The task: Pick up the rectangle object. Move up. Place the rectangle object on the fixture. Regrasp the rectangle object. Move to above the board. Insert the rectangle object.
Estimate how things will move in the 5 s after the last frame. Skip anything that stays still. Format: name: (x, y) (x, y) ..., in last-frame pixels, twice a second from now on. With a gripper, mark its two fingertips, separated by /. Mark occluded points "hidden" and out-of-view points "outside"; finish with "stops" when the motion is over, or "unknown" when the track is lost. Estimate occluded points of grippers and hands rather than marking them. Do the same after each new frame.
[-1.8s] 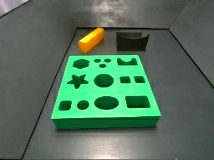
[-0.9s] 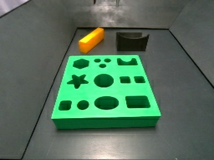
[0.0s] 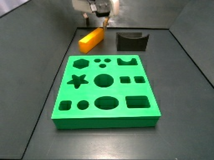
orange rectangular block: (91, 40) (90, 40) (89, 40) (89, 40) (89, 40) (89, 34) (88, 24) (87, 12) (92, 3) (107, 2) (120, 2)
gripper: (105, 30)/(89, 27) (107, 37)/(93, 33) (102, 36)/(96, 34) (102, 36)/(95, 34) (102, 36)/(95, 34) (102, 31)/(95, 29) (102, 22)/(95, 20) (102, 8)/(94, 7) outside outside outside

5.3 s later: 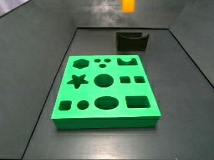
orange rectangular block: (128, 2) (135, 1) (138, 5) (137, 14) (135, 25) stops
gripper: outside (137, 2)/(128, 2) (139, 5)/(129, 5) (136, 24)/(127, 24) (135, 39)/(127, 39) (139, 41)/(124, 41) (144, 30)/(124, 31) (147, 16)/(126, 17) (154, 2)/(130, 1) outside outside

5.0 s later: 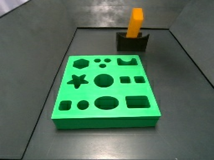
orange rectangular block: (134, 24) (134, 24) (134, 24) (134, 24) (134, 24) (134, 24) (134, 24) (134, 24) (137, 14) (139, 4) hidden
gripper: outside outside outside outside outside (151, 11)/(127, 11) (147, 28)/(126, 28) (142, 26)/(133, 26) (147, 7)/(137, 6) outside outside

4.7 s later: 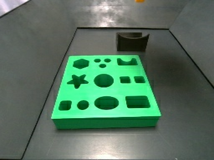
orange rectangular block: (140, 0) hidden hidden (108, 1) (107, 1) (106, 2) (105, 3) (104, 5) (107, 7) (112, 10) (118, 13)

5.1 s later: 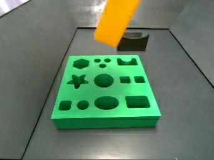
orange rectangular block: (119, 14) (124, 17) (123, 21) (120, 26) (118, 29) (110, 36) (107, 37) (109, 35) (114, 31) (121, 27) (132, 24)
gripper: outside outside (119, 2)/(120, 1) (108, 18)/(109, 16) (109, 23)/(105, 22) (99, 31)/(94, 30) (95, 27)/(92, 26) (96, 25)/(94, 24) (101, 19)/(97, 16) (109, 11)/(104, 7) (124, 5)/outside

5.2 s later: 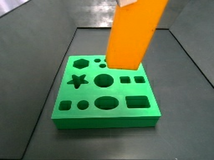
orange rectangular block: (137, 22) (145, 19) (149, 16) (150, 19) (165, 27) (176, 37) (175, 39) (175, 38) (177, 32) (175, 31) (171, 34)
gripper: (129, 3)/outside outside outside outside (157, 17)/(149, 8) (166, 36)/(155, 26) (168, 40)/(154, 31) (170, 41)/(156, 32) (173, 26)/(158, 19) (165, 31)/(151, 23) (162, 35)/(151, 26)

